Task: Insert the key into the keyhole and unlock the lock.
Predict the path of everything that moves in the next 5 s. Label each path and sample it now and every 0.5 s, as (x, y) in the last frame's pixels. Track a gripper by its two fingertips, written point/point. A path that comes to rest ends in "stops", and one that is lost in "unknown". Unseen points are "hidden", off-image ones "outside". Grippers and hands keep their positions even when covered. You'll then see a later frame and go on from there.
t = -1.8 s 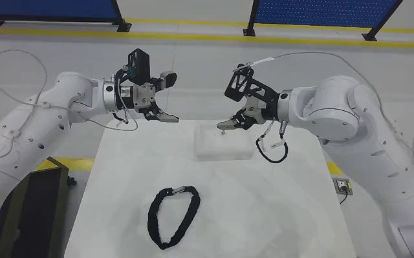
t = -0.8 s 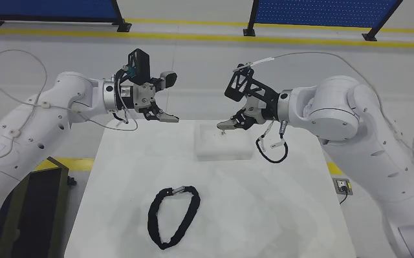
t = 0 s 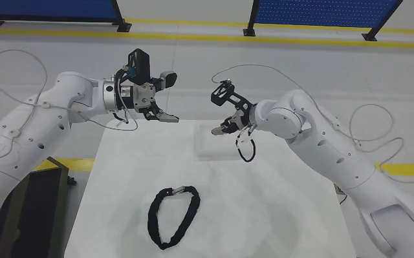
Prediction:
robot's right gripper: (211, 135)/(235, 108) (200, 142)/(225, 127) (201, 136)/(226, 131) (201, 133)/(225, 131) (200, 132)/(226, 130) (203, 134)/(231, 133) (205, 133)/(230, 132) (213, 133)/(223, 133) (219, 133)/(222, 134) (224, 130)/(225, 130) (228, 126)/(229, 126)

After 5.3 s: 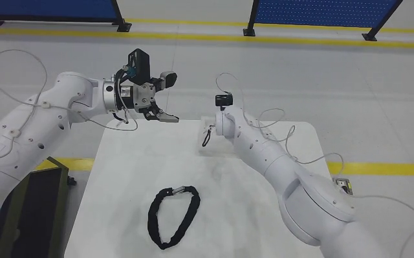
small silver key: hidden hidden (223, 135) (228, 143) stops
robot's left gripper: (175, 75)/(180, 121) (175, 75)/(180, 121) (175, 75)/(180, 121) (175, 75)/(180, 121) (175, 75)/(180, 121) (169, 100)/(175, 140) (170, 140)/(170, 178) (173, 160)/(171, 197) (173, 157)/(172, 194) (172, 170)/(173, 208) (174, 172)/(176, 208)
robot's right gripper: (226, 127)/(226, 127) (216, 124)/(216, 124) (223, 134)/(223, 134) (231, 144)/(231, 144) stops

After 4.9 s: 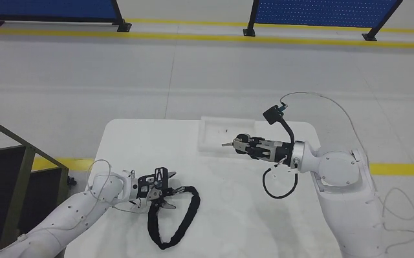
small silver key: (230, 144) (230, 144) (228, 146) (220, 156) (215, 164) (214, 164) (212, 166) (210, 165) (208, 162) stops
black sleeved chain lock: (173, 216) (173, 216) (175, 210) (179, 192) (187, 179) (186, 186) (190, 182) (194, 178) stops
robot's left gripper: (174, 171)/(175, 208) (179, 183)/(180, 193) (184, 178)/(184, 179) (186, 169)/(186, 170) (186, 165)/(186, 166) (186, 166)/(186, 166) (184, 155)/(184, 155) (197, 160)/(197, 161) stops
robot's right gripper: (231, 144)/(232, 144) (231, 144)/(232, 144) (231, 144)/(232, 144) (217, 159)/(217, 159) (216, 163)/(217, 163) (216, 163)/(217, 163) (216, 175)/(217, 174) (209, 169)/(209, 169) (207, 164)/(208, 163) stops

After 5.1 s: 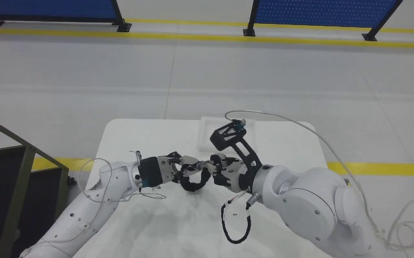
small silver key: (207, 163) (207, 164) (207, 165) (207, 166) (206, 168) (206, 169) (205, 167) (207, 162) (211, 161) (215, 159) hidden
black sleeved chain lock: (195, 176) (195, 177) (195, 177) (195, 178) (195, 179) (195, 180) (195, 179) (194, 179) (194, 182) (194, 184) (195, 188)
robot's left gripper: (200, 160)/(200, 160) (200, 160)/(200, 160) (200, 160)/(201, 161) (203, 161)/(203, 162) (204, 162)/(205, 163) (206, 165)/(206, 165) (202, 161)/(203, 162) (206, 164)/(206, 165) (211, 164)/(211, 164) (206, 170)/(206, 170) (209, 170)/(209, 171)
robot's right gripper: (207, 165)/(208, 165) (207, 167)/(208, 166) (207, 168)/(207, 167) (208, 168)/(208, 167) (205, 171)/(206, 171) (204, 172)/(205, 172) (191, 180)/(227, 155) (207, 205)/(230, 157) (217, 206)/(235, 156) (219, 203)/(229, 151) (212, 211)/(215, 157)

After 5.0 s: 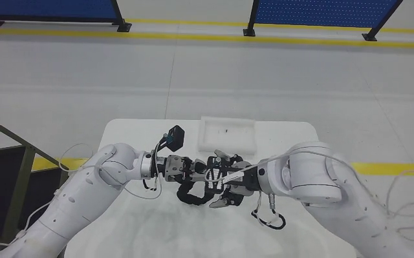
small silver key: hidden hidden (216, 168) (219, 172) (219, 172) (217, 171) (205, 172) (210, 188) stops
black sleeved chain lock: (195, 188) (196, 186) (197, 187) (198, 189) (201, 191) (205, 200) (199, 199) stops
robot's left gripper: (209, 170)/(209, 171) (209, 169)/(209, 170) (210, 174)/(210, 174) (212, 177)/(212, 177) (214, 177)/(214, 178) (210, 174)/(210, 174) (194, 176)/(194, 177) (193, 162)/(197, 182) (183, 99)/(190, 135) (173, 71)/(183, 109) (174, 71)/(183, 109)
robot's right gripper: (212, 211)/(215, 157) (215, 197)/(217, 143) (222, 186)/(216, 152) (219, 172)/(218, 171) (215, 172)/(215, 171) (216, 176)/(217, 170) (217, 199)/(227, 153) (218, 182)/(227, 139) (227, 144)/(235, 106) (228, 123)/(241, 88) (228, 122)/(241, 88)

